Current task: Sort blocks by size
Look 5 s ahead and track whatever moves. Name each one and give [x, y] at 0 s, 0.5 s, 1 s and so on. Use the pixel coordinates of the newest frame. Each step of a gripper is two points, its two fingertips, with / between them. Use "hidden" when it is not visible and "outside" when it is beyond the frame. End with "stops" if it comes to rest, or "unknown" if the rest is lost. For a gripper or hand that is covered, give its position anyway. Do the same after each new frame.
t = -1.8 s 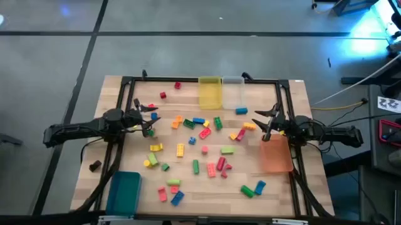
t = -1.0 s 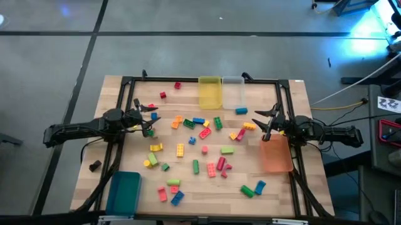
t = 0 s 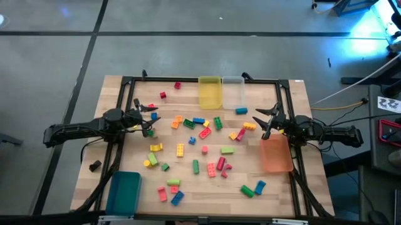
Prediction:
robot's right gripper: [252, 117]/[255, 110] [254, 115]/[257, 108] [258, 110]/[261, 103] [253, 121]/[256, 114] [253, 129]/[255, 122] [253, 128]/[256, 122] [253, 127]/[254, 124] [256, 125]/[257, 122] [269, 136]/[270, 133] [278, 148]/[279, 144] [281, 149]/[284, 142]

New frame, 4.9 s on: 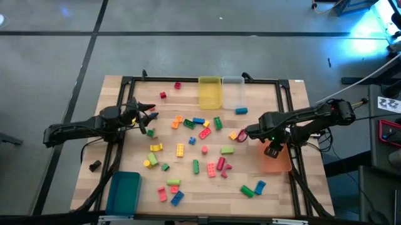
robot's left gripper: [156, 106]/[158, 113] [154, 115]/[156, 123] [159, 120]/[161, 128] [165, 123]/[166, 130] [149, 126]/[150, 134] [150, 128]/[149, 136] [151, 128]/[150, 136] [152, 128]/[151, 136] [151, 130]/[150, 138] [150, 131]/[149, 136] [146, 135]/[145, 140]
robot's right gripper: [281, 149]/[284, 143] [281, 152]/[285, 144] [269, 141]/[272, 132] [259, 133]/[260, 124] [251, 134]/[252, 124] stops

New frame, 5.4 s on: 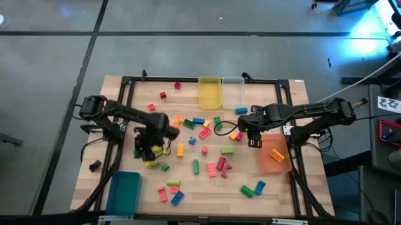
small dark green brick: [137, 154] [128, 176] stops
yellow cylinder block: [148, 164] hidden hidden hidden hidden hidden hidden hidden [190, 126] [206, 106] [209, 90]
robot's left gripper: [135, 154]/[136, 159] [128, 174]/[129, 180] [127, 175]/[129, 183] [143, 157]/[146, 165] [147, 155]/[150, 163] [146, 157]/[149, 165] [144, 158]/[147, 165] [148, 157]/[150, 161] [173, 135]/[175, 139] [202, 103]/[204, 107] [206, 89]/[208, 93]
robot's right gripper: [249, 134]/[250, 124] [248, 134]/[249, 124] [248, 134]/[249, 124] [248, 134]/[248, 124] [248, 134]/[248, 124] [248, 134]/[248, 124] [248, 134]/[248, 124] [248, 134]/[248, 124] [246, 134]/[246, 124] [245, 134]/[245, 124] [238, 135]/[238, 126]

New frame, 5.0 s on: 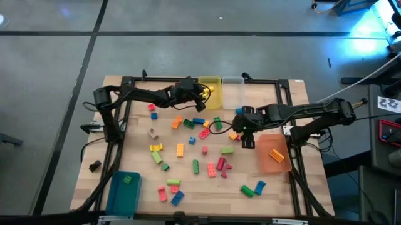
light green block: [227, 151] [227, 151] [227, 151] [227, 151] [227, 151] [227, 151] [227, 139] hidden hidden hidden hidden
robot's left gripper: [206, 89]/[208, 93] [203, 85]/[207, 91] [203, 85]/[207, 92] [203, 85]/[207, 92] [203, 85]/[207, 92] [203, 85]/[207, 92] [197, 82]/[201, 90] [178, 91]/[182, 99] [174, 107]/[177, 115] [176, 118]/[180, 125] [174, 122]/[179, 128]
robot's right gripper: [238, 135]/[238, 126] [231, 145]/[232, 137] [230, 151]/[230, 143] [231, 153]/[231, 144] [230, 154]/[230, 145] [227, 153]/[227, 147] [229, 141]/[228, 135] [236, 104]/[236, 98] [238, 92]/[239, 84] [235, 95]/[236, 86] [231, 100]/[232, 91]

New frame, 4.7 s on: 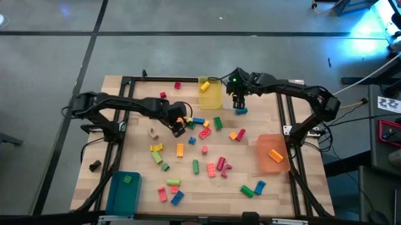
teal plastic bin: [124, 194] [124, 194] [124, 194] [124, 194] [124, 194] [124, 194] [124, 194] [124, 194] [124, 193] [124, 191] [128, 185]
robot's left gripper: [176, 120]/[180, 126] [174, 123]/[179, 129] [173, 123]/[177, 128] [171, 128]/[172, 130] [142, 161]/[143, 163] [126, 175]/[128, 177] [122, 175]/[128, 180] [128, 177]/[134, 182] [132, 177]/[137, 183] [132, 173]/[137, 179] [139, 164]/[144, 169]
robot's right gripper: [233, 97]/[234, 88] [231, 100]/[232, 92] [231, 101]/[232, 92] [230, 103]/[230, 94] [229, 107]/[229, 98] [231, 109]/[232, 100] [231, 109]/[232, 100] [232, 109]/[232, 100] [232, 109]/[232, 100] [232, 109]/[232, 100] [223, 113]/[223, 105]

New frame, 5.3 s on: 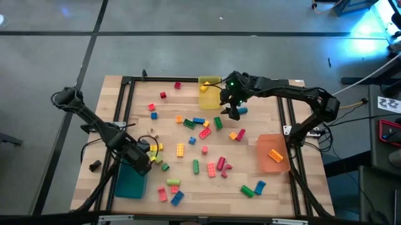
robot's right gripper: [220, 115]/[219, 107] [190, 143]/[186, 133] [164, 151]/[162, 141] [151, 158]/[149, 148] [143, 159]/[143, 149] [145, 160]/[145, 150] [146, 164]/[146, 154] [143, 161]/[143, 151] [146, 162]/[146, 151] [145, 157]/[146, 147] [147, 157]/[147, 147]

